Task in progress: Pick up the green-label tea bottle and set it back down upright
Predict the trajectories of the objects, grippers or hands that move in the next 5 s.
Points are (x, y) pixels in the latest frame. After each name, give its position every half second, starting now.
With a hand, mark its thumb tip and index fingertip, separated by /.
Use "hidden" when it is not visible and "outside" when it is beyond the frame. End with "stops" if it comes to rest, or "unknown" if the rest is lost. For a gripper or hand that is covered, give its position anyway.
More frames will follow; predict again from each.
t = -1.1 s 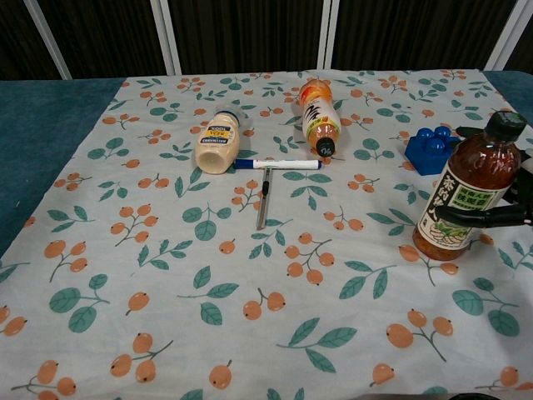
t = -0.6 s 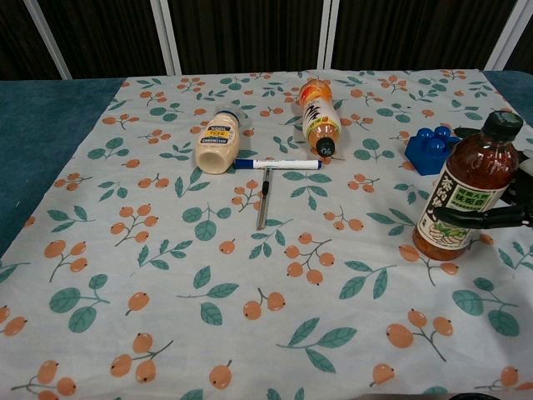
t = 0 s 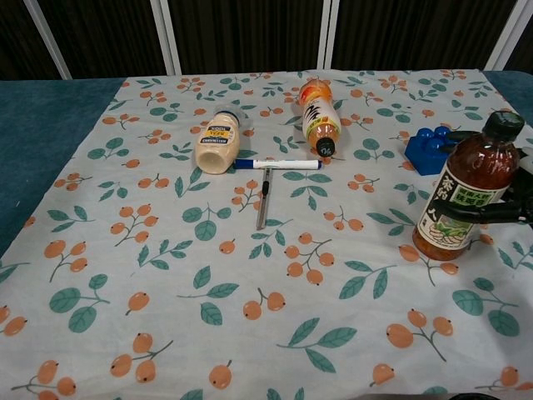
green-label tea bottle: (466, 189) (466, 186) (478, 134) (502, 78) (491, 34) (475, 10) hidden (474, 8) (498, 11) (488, 18) (505, 33)
five-fingered robot hand: (433, 204)/(447, 135) (434, 195)/(438, 153) (446, 149)/(448, 110) (475, 114)/(463, 67) (498, 88)/(476, 17) outside outside outside (487, 55)/(510, 8) outside outside

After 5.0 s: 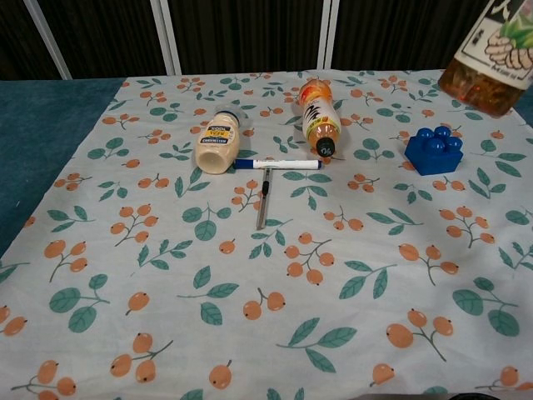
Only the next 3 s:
green-label tea bottle: (505, 33) (485, 119) (461, 142) (434, 163) (434, 166) (439, 167) (439, 168)
five-fingered robot hand: outside (456, 128)/(457, 96) (430, 148)/(438, 117) (403, 170)/(419, 125) (406, 172)/(424, 97) (465, 158)/(475, 68) outside

